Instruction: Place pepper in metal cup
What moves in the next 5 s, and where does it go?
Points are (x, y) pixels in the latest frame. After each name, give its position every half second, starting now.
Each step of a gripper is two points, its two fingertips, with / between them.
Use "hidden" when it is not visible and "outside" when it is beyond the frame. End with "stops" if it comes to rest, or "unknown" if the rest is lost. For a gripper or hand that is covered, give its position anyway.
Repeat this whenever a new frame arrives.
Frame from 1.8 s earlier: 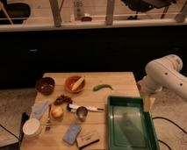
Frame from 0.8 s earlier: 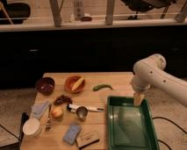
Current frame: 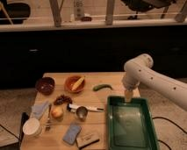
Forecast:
robot's right gripper: (127, 102)/(123, 84) (124, 100)/(120, 82) (121, 97)/(117, 80) (119, 95)/(115, 78) (117, 93)/(113, 77) (115, 92)/(111, 76) (114, 92)/(110, 76) (112, 91)/(109, 76) (111, 92)/(107, 78) (111, 93)/(108, 79) (112, 94)/(108, 80)

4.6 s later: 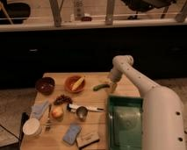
green pepper: (103, 87) (103, 87) (103, 87) (103, 89) (105, 92) (107, 95) (106, 96) (105, 99) (104, 101) (103, 103) (103, 103)
robot's right gripper: (111, 93)/(108, 79) (112, 94)/(109, 81) (112, 95)/(109, 82) (111, 92)/(110, 86) (111, 89)/(111, 88) (112, 89)/(112, 88) (111, 90)/(111, 88) (110, 92)/(109, 90) (109, 96)/(107, 90) (108, 99)/(105, 89) (107, 95)/(106, 93)

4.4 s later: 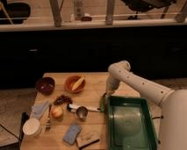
green pepper: (103, 102) (103, 103) (103, 103) (103, 104) (103, 104) (103, 104) (103, 104) (103, 104) (103, 105) (104, 107) (102, 106)
robot's right gripper: (109, 99)/(106, 89) (107, 95)/(106, 92) (106, 97)/(105, 93) (107, 102)/(101, 89) (102, 102)/(93, 87) (103, 103)/(93, 89) (102, 104)/(91, 89) (102, 103)/(91, 90) (103, 105)/(92, 91) (103, 105)/(92, 92) (101, 103)/(94, 95)

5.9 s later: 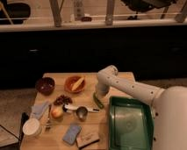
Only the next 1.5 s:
robot's right gripper: (98, 100)/(97, 98) (102, 103)/(95, 95) (105, 103)/(93, 90) (105, 103)/(93, 90)

